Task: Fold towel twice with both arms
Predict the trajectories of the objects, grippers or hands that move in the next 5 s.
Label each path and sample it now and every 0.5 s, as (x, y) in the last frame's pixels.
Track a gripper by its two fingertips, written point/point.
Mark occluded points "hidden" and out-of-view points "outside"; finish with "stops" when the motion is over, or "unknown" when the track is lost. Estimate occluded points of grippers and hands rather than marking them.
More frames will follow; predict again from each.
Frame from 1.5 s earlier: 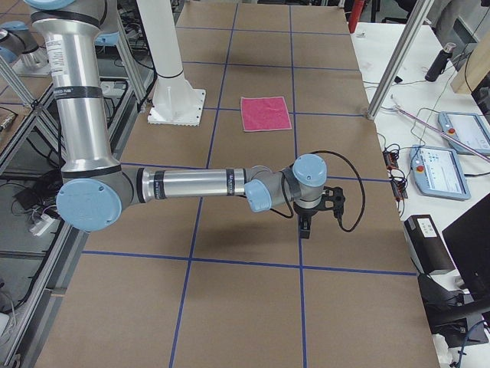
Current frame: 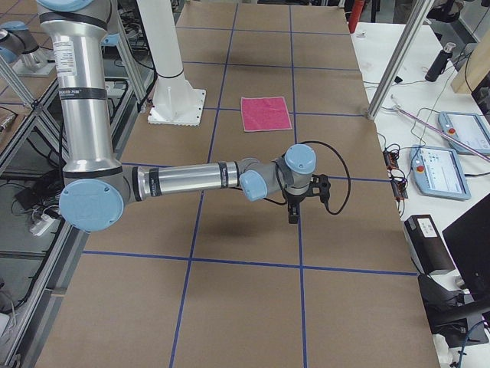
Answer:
robot's left gripper: (276, 0)/(277, 6) (279, 20)/(283, 24) (273, 43)/(279, 47) (255, 64)/(262, 70) (246, 73)/(254, 79) (238, 79)/(245, 85) stops
robot's right gripper: (284, 176)/(284, 196) (277, 140)/(275, 159) (265, 119)/(261, 135) (255, 114)/(250, 129) (250, 117)/(244, 130) (250, 118)/(244, 130) (251, 118)/(244, 129) (251, 121)/(245, 131) stops

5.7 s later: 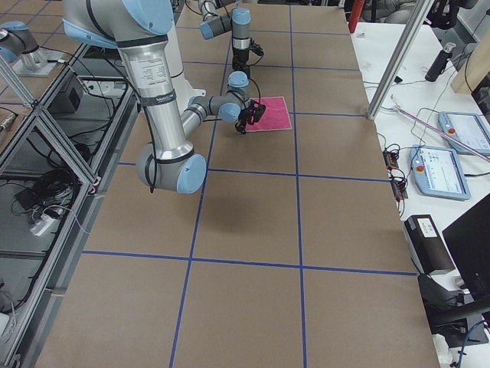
robot's left gripper: (237, 79)/(244, 86) (237, 79)/(244, 86) (237, 79)/(244, 86) (237, 79)/(245, 86) (234, 86)/(241, 93) (234, 89)/(241, 96) (237, 92)/(244, 99) (239, 95)/(245, 100) stops

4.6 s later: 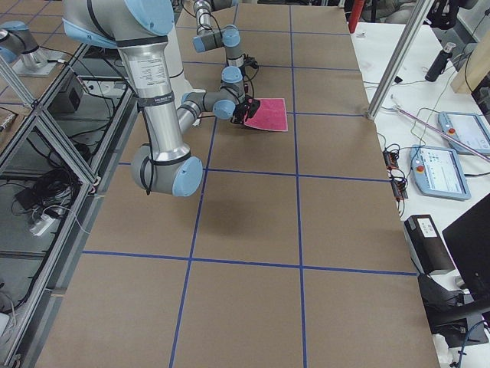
pink and grey towel: (263, 113) (263, 113) (263, 113) (264, 113) (266, 112) (269, 112) (271, 112) stops
robot's left gripper: (241, 95)/(245, 99) (240, 96)/(244, 99) (241, 97)/(242, 99) (242, 97)/(242, 97) (242, 94)/(242, 94) (256, 88)/(256, 88) (270, 90)/(270, 90) (276, 92)/(276, 92) (277, 94)/(277, 94) (278, 94)/(278, 94) (281, 93)/(283, 94)
robot's right gripper: (242, 123)/(242, 123) (242, 123)/(242, 123) (242, 123)/(242, 123) (242, 123)/(242, 123) (242, 122)/(242, 122) (255, 118)/(255, 118) (265, 119)/(265, 119) (271, 122)/(271, 122) (273, 122)/(273, 122) (275, 122)/(275, 123) (280, 117)/(275, 124)

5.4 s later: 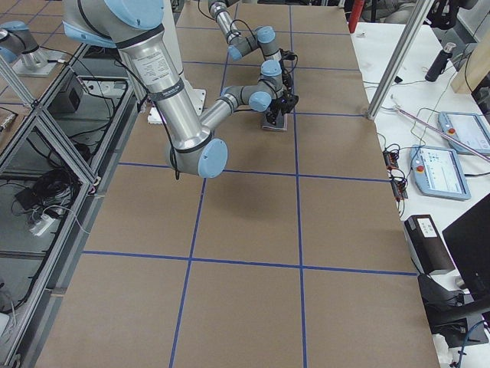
pink and grey towel: (274, 113) (274, 113) (274, 113) (274, 113) (274, 113) (274, 112) (273, 112) (260, 112) (247, 112) (242, 112) (242, 112)
robot's left gripper: (281, 90)/(289, 92) (280, 89)/(290, 91) (280, 88)/(291, 90) (280, 88)/(291, 91) (280, 88)/(291, 91) (280, 88)/(291, 91) (280, 88)/(291, 90) (277, 85)/(288, 87) (274, 83)/(285, 85) (265, 86)/(275, 90) (251, 95)/(258, 99)
robot's right gripper: (283, 114)/(275, 124) (273, 113)/(264, 122) (264, 118)/(257, 124) (265, 121)/(258, 125) (265, 124)/(260, 127) (263, 126)/(262, 126) (261, 121)/(261, 121) (240, 112)/(240, 112) (221, 103)/(218, 105) (244, 98)/(232, 106) (267, 104)/(254, 115)

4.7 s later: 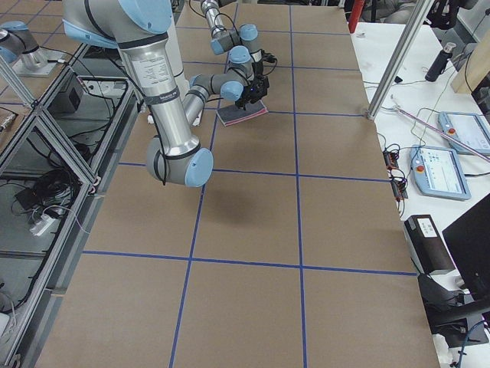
pink and grey towel: (242, 112) (242, 112) (242, 112) (247, 111) (253, 111) (259, 110) stops
robot's left gripper: (256, 91)/(265, 95) (251, 97)/(256, 99) (252, 98)/(255, 100) (254, 99)/(254, 99) (260, 97)/(260, 97) (278, 96)/(278, 97) (271, 89)/(279, 92) (250, 92)/(258, 96) (243, 95)/(252, 99) (239, 97)/(247, 101) (237, 101)/(241, 103)
robot's right gripper: (259, 99)/(245, 109) (269, 105)/(256, 116) (270, 105)/(256, 116) (270, 106)/(256, 117) (270, 107)/(257, 118) (272, 109)/(258, 120) (274, 109)/(260, 120) (282, 109)/(268, 121) stops

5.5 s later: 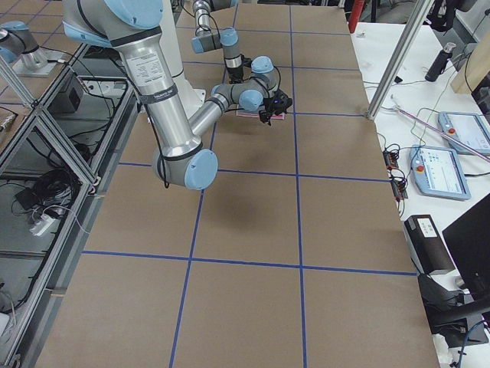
pink and grey towel: (260, 110) (262, 108) (268, 107) (275, 108) (280, 108) (283, 109) stops
robot's left gripper: (242, 99)/(242, 99) (252, 99)/(252, 99) (271, 100)/(271, 100) (284, 102)/(284, 102) (288, 102)/(288, 102) (296, 99)/(299, 99) (298, 92)/(311, 92) (300, 90)/(313, 89) (292, 97)/(305, 97) (287, 101)/(299, 102) (291, 96)/(303, 98)
robot's right gripper: (285, 114)/(270, 124) (290, 115)/(275, 126) (292, 120)/(278, 131) (292, 122)/(277, 134) (291, 123)/(277, 134) (290, 123)/(276, 134) (288, 121)/(274, 132) (284, 111)/(270, 122) (292, 113)/(278, 124) (293, 115)/(279, 126) (293, 117)/(279, 128)

